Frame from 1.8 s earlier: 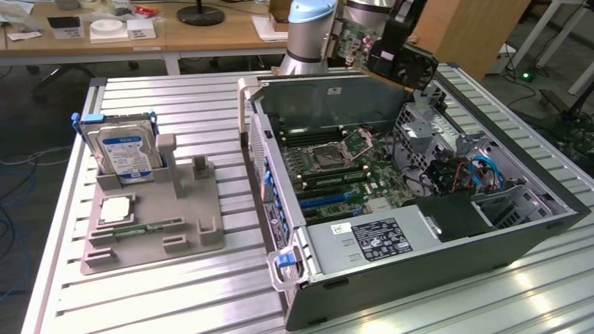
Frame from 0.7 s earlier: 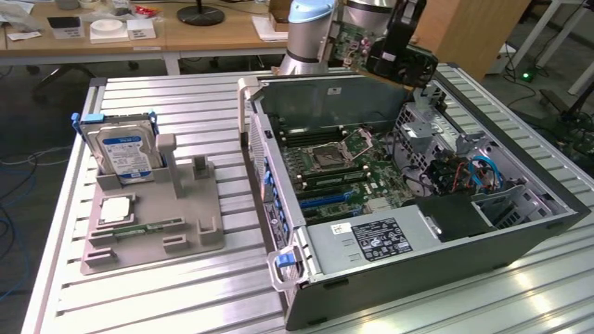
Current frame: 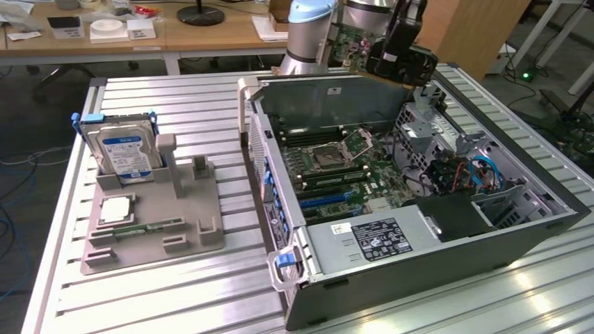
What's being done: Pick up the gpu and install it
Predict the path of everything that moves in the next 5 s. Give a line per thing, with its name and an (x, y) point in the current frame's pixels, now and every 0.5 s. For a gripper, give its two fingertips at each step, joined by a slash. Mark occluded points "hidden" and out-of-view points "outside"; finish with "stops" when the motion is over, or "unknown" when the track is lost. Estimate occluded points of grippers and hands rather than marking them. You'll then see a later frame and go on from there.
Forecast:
green graphics card: (378, 54) (377, 54) (376, 54) (375, 54) (374, 55) (374, 56) (375, 57) (377, 60) (378, 62) (380, 65) (380, 69)
gripper: (382, 67)/(381, 73) (381, 67)/(381, 73) (381, 67)/(381, 74) (380, 67)/(382, 74) (379, 68)/(382, 74) (379, 68)/(383, 75) (378, 68)/(383, 75) (379, 69)/(385, 76) (383, 70)/(389, 77) (386, 72)/(392, 79) (386, 76)/(391, 83)

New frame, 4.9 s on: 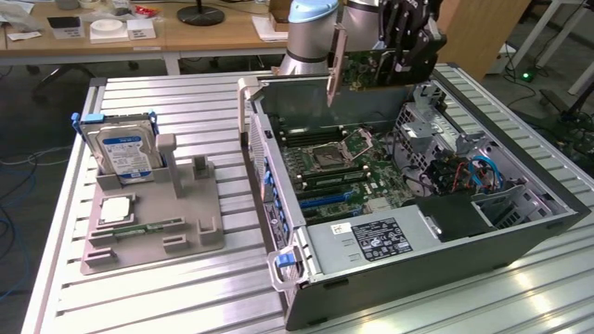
green graphics card: (381, 69) (380, 72) (379, 74) (379, 76) (378, 78) (378, 80) (378, 82) (377, 84) (376, 86) (374, 91) (371, 95)
gripper: (386, 76)/(391, 83) (385, 79)/(390, 86) (384, 81)/(390, 88) (384, 83)/(389, 90) (383, 85)/(388, 92) (382, 88)/(387, 95) (382, 89)/(387, 96) (381, 90)/(386, 97) (381, 92)/(386, 99) (379, 96)/(383, 103) (377, 101)/(382, 108)

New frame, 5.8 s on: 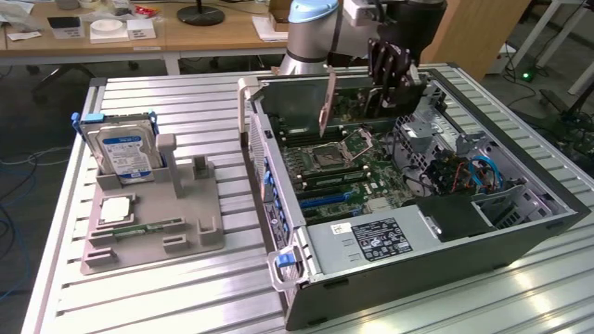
green graphics card: (368, 102) (364, 107) (360, 111) (355, 116) (355, 123) (352, 129) (350, 135) (347, 142) (344, 147) (341, 153) (339, 158)
gripper: (375, 108)/(379, 116) (372, 112)/(376, 119) (369, 117)/(374, 124) (361, 121)/(365, 128) (361, 127)/(365, 134) (362, 134)/(366, 142) (357, 139)/(361, 146) (354, 144)/(358, 152) (354, 151)/(358, 159) (348, 156)/(352, 163) (347, 159)/(350, 167)

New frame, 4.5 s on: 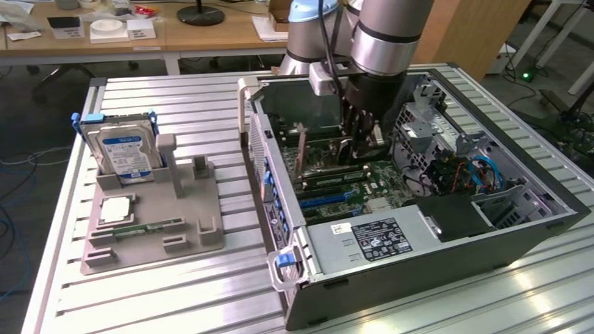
green graphics card: (341, 153) (339, 158) (337, 162) (335, 165) (334, 167) (333, 169) (332, 171) (331, 173) (331, 174) stops
gripper: (348, 156)/(352, 163) (347, 159)/(350, 167) (343, 164)/(346, 171) (342, 167)/(345, 175) (342, 169)/(345, 177) (341, 171)/(344, 179) (338, 174)/(341, 182) (338, 179)/(342, 187) stops

